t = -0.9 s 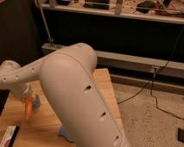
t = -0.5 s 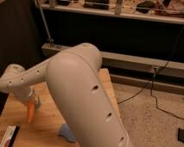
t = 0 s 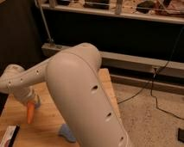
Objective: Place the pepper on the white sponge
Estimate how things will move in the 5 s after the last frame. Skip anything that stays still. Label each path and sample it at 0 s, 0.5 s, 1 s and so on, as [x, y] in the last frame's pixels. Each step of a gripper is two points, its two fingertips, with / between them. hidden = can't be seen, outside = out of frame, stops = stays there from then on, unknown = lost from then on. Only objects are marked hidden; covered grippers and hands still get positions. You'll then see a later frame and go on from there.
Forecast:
orange pepper: [30, 111] [32, 112] [37, 118] [43, 122] [46, 126] [49, 130] [52, 132] [53, 132] [57, 135] [59, 136] [61, 138]
robot's right gripper: [30, 105]/[37, 104] [30, 106]/[37, 104] [31, 113]/[37, 108] [36, 119]/[41, 114] [38, 122]/[44, 117] [41, 126]/[46, 121] [45, 129]/[50, 123] [46, 129]/[52, 124] [50, 132]/[55, 127] [52, 134]/[58, 128] [55, 135]/[61, 130]

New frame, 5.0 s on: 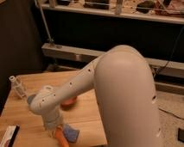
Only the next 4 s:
orange pepper: [61, 138] [62, 137] [64, 133] [65, 133] [65, 133] [66, 132] [67, 132] [66, 132] [65, 132]
robot's right gripper: [55, 135]/[61, 130] [56, 133]/[61, 129] [57, 129]/[62, 125] [58, 128]/[63, 124] [59, 128]/[64, 124] [57, 130]/[67, 122] [53, 132]/[71, 119] [53, 132]/[71, 118] [51, 130]/[69, 116]

